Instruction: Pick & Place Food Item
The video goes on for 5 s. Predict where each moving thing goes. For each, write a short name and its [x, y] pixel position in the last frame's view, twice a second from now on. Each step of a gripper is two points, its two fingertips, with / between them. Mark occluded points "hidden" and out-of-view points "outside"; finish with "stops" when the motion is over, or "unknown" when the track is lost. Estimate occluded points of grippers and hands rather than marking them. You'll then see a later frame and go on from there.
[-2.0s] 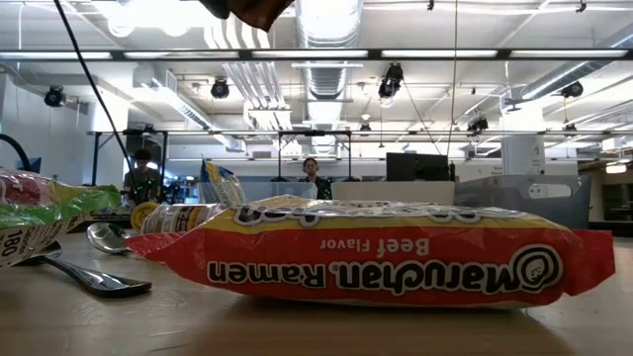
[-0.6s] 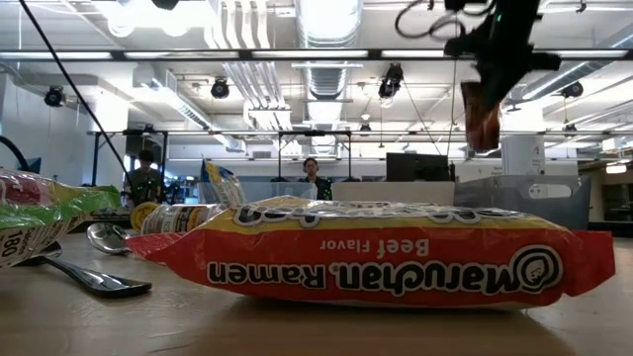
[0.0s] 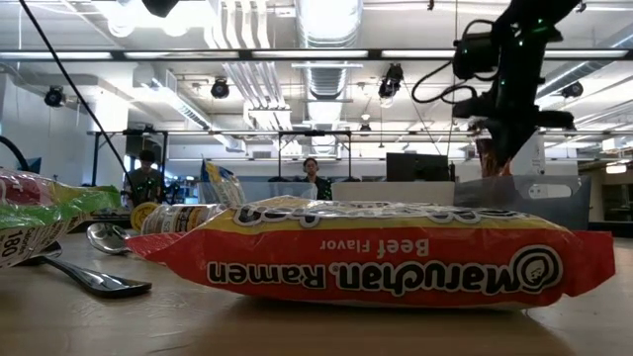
brown snack packet: [494, 171] [503, 192] [508, 197] [511, 201] stops
robot's left gripper: outside outside outside outside outside outside outside outside outside [176, 4]/outside [172, 1]/outside
robot's right gripper: [502, 167]/[502, 167] [510, 187]/[510, 187] [510, 187]/[511, 187] [517, 195]/[517, 195] [518, 195]/[519, 195] [508, 196]/[526, 196] [499, 165]/[525, 168] [491, 132]/[514, 141] [442, 136]/[463, 149] [388, 189]/[412, 192] [390, 221]/[413, 214]

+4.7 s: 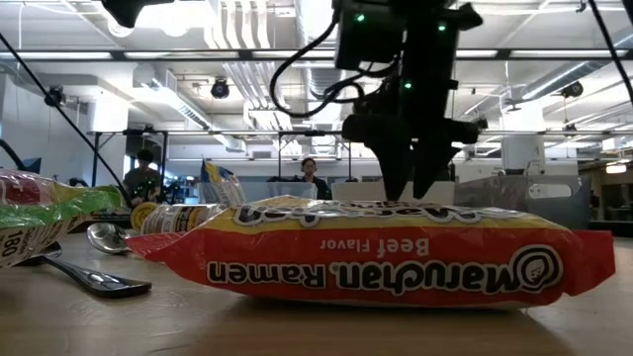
robot's left gripper: outside [171, 1]/outside [167, 5]/outside stops
robot's right gripper: [394, 202]/[418, 197] [393, 227]/[415, 219] [383, 244]/[406, 239] [387, 244]/[390, 243] [393, 228]/[395, 228] [396, 195]/[396, 195] [417, 222]/[417, 222] [415, 242]/[423, 240] [378, 218]/[397, 216] [424, 237]/[434, 227] [432, 259]/[438, 256]

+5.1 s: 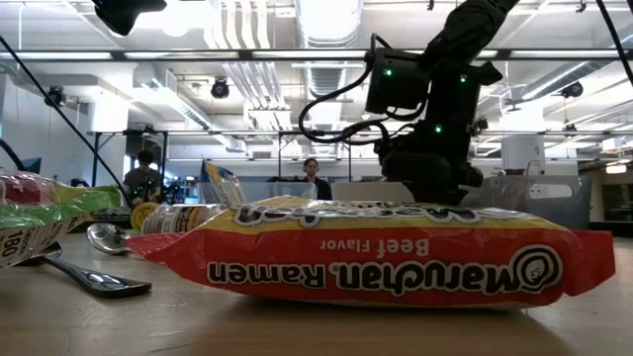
wooden-handled spoon: hidden hidden hidden [389, 114] [399, 156] hidden hidden hidden hidden hidden hidden
robot's right gripper: [432, 256]/[434, 255] [412, 232]/[414, 231] [392, 172]/[394, 171] [386, 118]/[388, 118] [395, 157]/[396, 157] [399, 196]/[399, 196] [395, 203]/[396, 204] [393, 209]/[395, 210] [386, 213]/[387, 213] [396, 220]/[397, 220] [393, 220]/[401, 221]

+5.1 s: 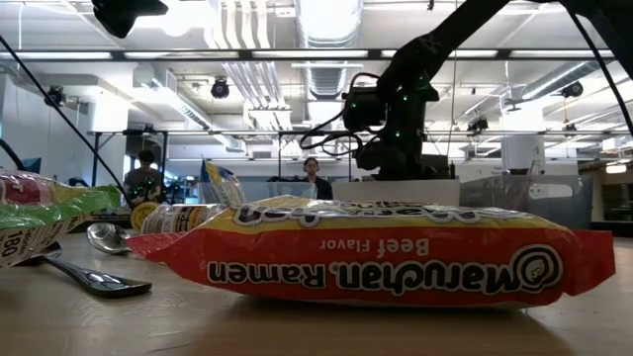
robot's right gripper: [392, 220]/[401, 221] [389, 217]/[401, 218] [382, 179]/[394, 180] [382, 140]/[390, 147] [341, 91]/[351, 119] [405, 179]/[417, 192] [440, 222]/[460, 238] [336, 61]/[340, 108] [315, 214]/[308, 201] [264, 230]/[268, 205] [280, 252]/[279, 219]

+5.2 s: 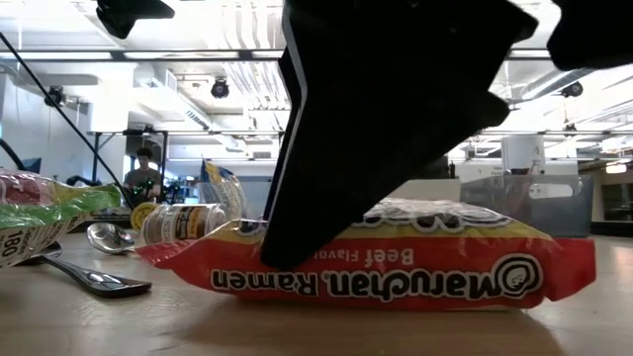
red Maruchan ramen packet: [370, 255] [366, 241] [376, 230] [332, 149] [295, 251] stops
robot's left gripper: [176, 14]/outside [176, 14]/outside [176, 14]/outside [182, 26]/[172, 3] [210, 88]/[192, 88] [214, 90]/[196, 76] [201, 106]/[183, 25] [216, 160]/[211, 55] [201, 207]/[210, 110] [202, 217]/[219, 135] [227, 244]/[246, 162]
robot's right gripper: [278, 250]/[279, 219] [278, 231]/[278, 229] [285, 205]/[285, 204] [277, 61]/[278, 61] [281, 53]/[282, 53] [307, 78]/[307, 78] [446, 127]/[446, 127] [486, 151]/[486, 151] [483, 174]/[483, 174] [475, 179]/[475, 179] [464, 225]/[465, 224]

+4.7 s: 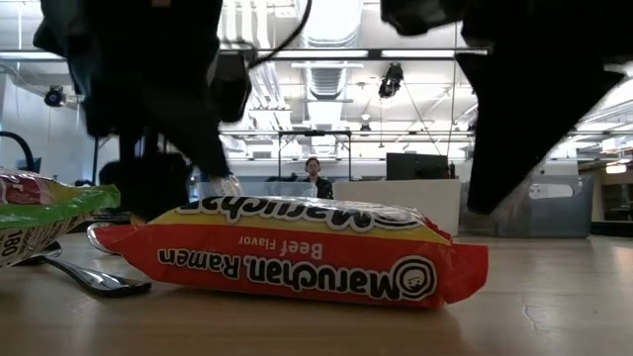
red Maruchan ramen packet: [295, 251] [288, 252] [282, 253] [278, 251] [277, 247] [259, 133] [253, 64] [236, 96] [237, 126] [242, 155] [242, 171]
robot's left gripper: [196, 251]/[214, 186] [230, 240]/[246, 152] [228, 256]/[239, 175] [228, 239]/[229, 212] [221, 198]/[221, 198] [228, 75]/[228, 75] [229, 33]/[229, 33] [218, 71]/[218, 71] [233, 104]/[233, 104] [237, 125]/[237, 125] [238, 142]/[238, 142]
robot's right gripper: [479, 206]/[479, 206] [448, 237]/[449, 237] [408, 227]/[409, 226] [404, 226]/[404, 225] [406, 234]/[406, 233] [390, 171]/[391, 171] [387, 131]/[387, 132] [409, 141]/[410, 141] [422, 92]/[423, 92] [414, 3]/[414, 4] [411, 6]/[411, 7]

